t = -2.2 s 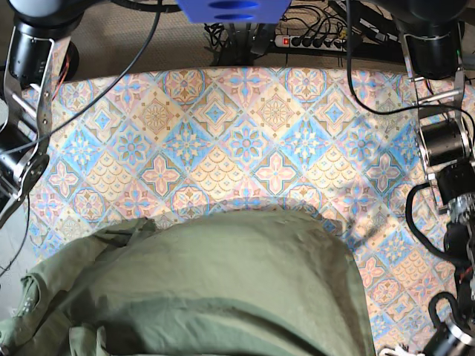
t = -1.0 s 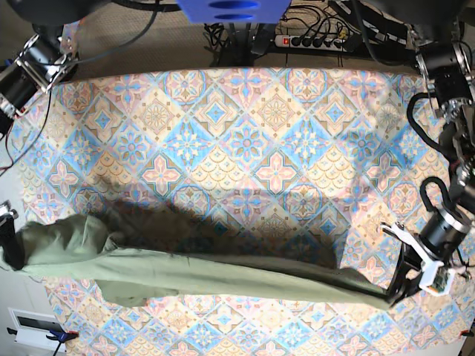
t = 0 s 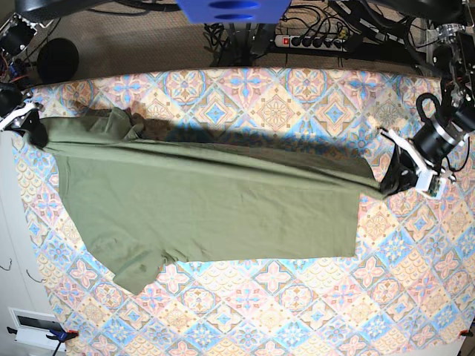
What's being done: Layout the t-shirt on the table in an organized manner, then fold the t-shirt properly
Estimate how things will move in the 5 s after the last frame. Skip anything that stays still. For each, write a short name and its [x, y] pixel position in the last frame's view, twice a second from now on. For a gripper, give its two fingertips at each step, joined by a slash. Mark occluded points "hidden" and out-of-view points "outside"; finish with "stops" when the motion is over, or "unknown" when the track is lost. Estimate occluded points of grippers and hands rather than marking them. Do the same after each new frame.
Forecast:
green t-shirt: [196, 197] [199, 184] [202, 172] [202, 165] [202, 165] [200, 162] [197, 174] [197, 173] [200, 177] stops
robot's left gripper: [384, 185]/[382, 184] [389, 148]/[388, 147] [385, 109]/[383, 108] [375, 90]/[374, 89] [375, 89]/[374, 88] [369, 92]/[367, 91] [357, 115]/[356, 114] [356, 128]/[354, 127] [344, 133]/[342, 132] [332, 129]/[330, 129] [342, 126]/[340, 125]
robot's right gripper: [47, 137]/[47, 137] [54, 112]/[53, 112] [58, 93]/[58, 93] [61, 80]/[60, 80] [61, 79]/[61, 79] [61, 76]/[61, 76] [58, 93]/[57, 93] [61, 103]/[60, 103] [63, 123]/[62, 123] [67, 129]/[66, 129] [64, 136]/[64, 136]

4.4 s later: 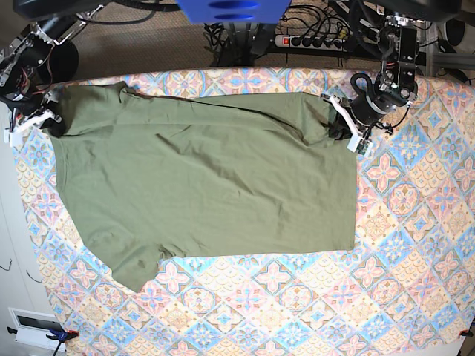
green t-shirt: [200, 177] [200, 178] [201, 179] [202, 179] [202, 179] [202, 179] [202, 179] [202, 179] [203, 180] [209, 182] [208, 182]
robot's left gripper: [332, 130]/[331, 129] [338, 125]/[336, 124] [349, 128]/[347, 127] [350, 125]/[346, 123] stops
robot's right gripper: [67, 126]/[66, 126] [64, 138]/[64, 138] [63, 138]/[62, 137] [65, 138]/[60, 135] [67, 109]/[58, 105] [76, 102]/[66, 99] [87, 93]/[78, 88] [91, 105]/[90, 104] [81, 129]/[80, 129] [83, 186]/[82, 186] [87, 160]/[85, 159]

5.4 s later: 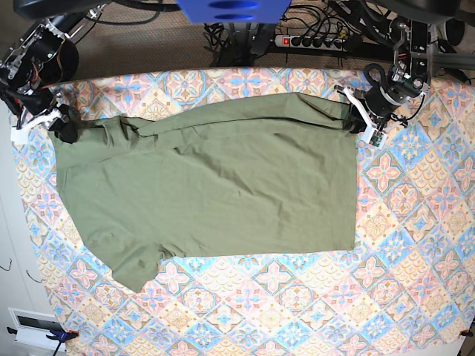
robot's left gripper: [350, 123]/[345, 121] [357, 127]/[352, 124] [376, 134]/[353, 124] [383, 189]/[367, 186] [367, 227]/[360, 228] [368, 238]/[361, 240] [374, 225]/[368, 228] [356, 215]/[339, 223] [347, 216]/[329, 224] [378, 155]/[356, 156] [368, 108]/[352, 107]
robot's right gripper: [79, 134]/[75, 132] [64, 133]/[54, 128] [64, 143]/[53, 139] [106, 161]/[94, 161] [108, 164]/[95, 164] [90, 176]/[74, 176] [85, 179]/[70, 179] [83, 182]/[67, 183] [85, 179]/[69, 180] [83, 145]/[67, 148] [85, 148]/[69, 151]

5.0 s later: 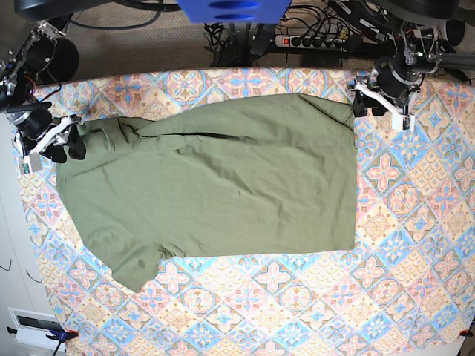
green t-shirt: [208, 182] [208, 182] [208, 182] [209, 181] [223, 174] [232, 169] [232, 168] [230, 168] [228, 168] [226, 160] [227, 154]
robot's left gripper: [368, 108]/[352, 107] [354, 114]/[342, 112] [354, 107]/[343, 106] [341, 102]/[340, 102] [359, 94]/[358, 94] [373, 90]/[372, 90] [373, 91]/[372, 90] [373, 91]/[372, 90] [373, 91]/[372, 90] [372, 82]/[370, 82] [378, 78]/[377, 77]
robot's right gripper: [85, 148]/[69, 151] [85, 148]/[69, 151] [85, 148]/[69, 151] [88, 150]/[72, 153] [89, 139]/[73, 142] [84, 110]/[69, 111] [88, 97]/[74, 96] [87, 104]/[74, 103] [79, 100]/[77, 100] [78, 91]/[76, 90] [78, 84]/[76, 83]

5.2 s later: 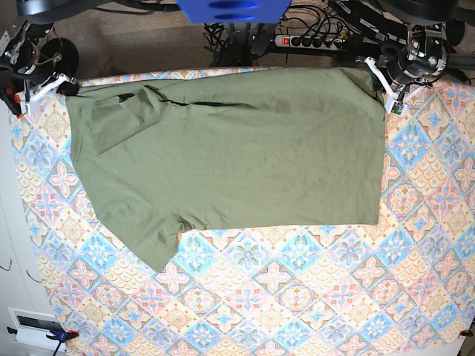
robot's left gripper: [379, 78]/[377, 78] [379, 79]/[377, 78] [384, 81]/[369, 75] [387, 78]/[372, 72] [410, 107]/[394, 105] [407, 163]/[392, 162] [403, 187]/[389, 190] [389, 189]/[377, 194] [368, 194]/[355, 198] [379, 208]/[367, 213] [382, 214]/[370, 219]
robot's right gripper: [78, 84]/[76, 83] [80, 84]/[74, 82] [69, 86]/[61, 83] [67, 83]/[56, 79] [54, 83]/[43, 78] [48, 122]/[35, 118] [68, 173]/[52, 172] [76, 179]/[58, 181] stops

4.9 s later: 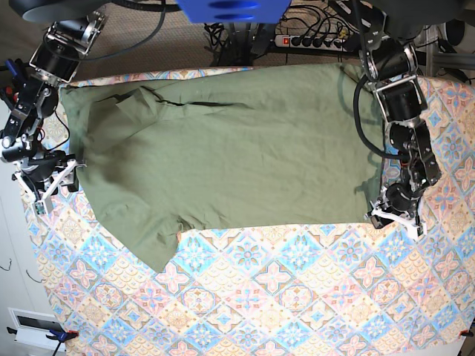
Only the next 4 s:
robot's left gripper: [383, 215]/[370, 220] [375, 213]/[362, 218] [354, 214]/[351, 215] [355, 209]/[354, 209] [360, 202]/[359, 202] [370, 201]/[369, 201] stops
robot's right gripper: [76, 180]/[59, 182] [76, 180]/[59, 182] [76, 180]/[59, 182] [86, 195]/[69, 199] [111, 215]/[95, 220] [107, 216]/[92, 217] [117, 211]/[102, 212] [102, 216]/[87, 217] [103, 205]/[88, 206]

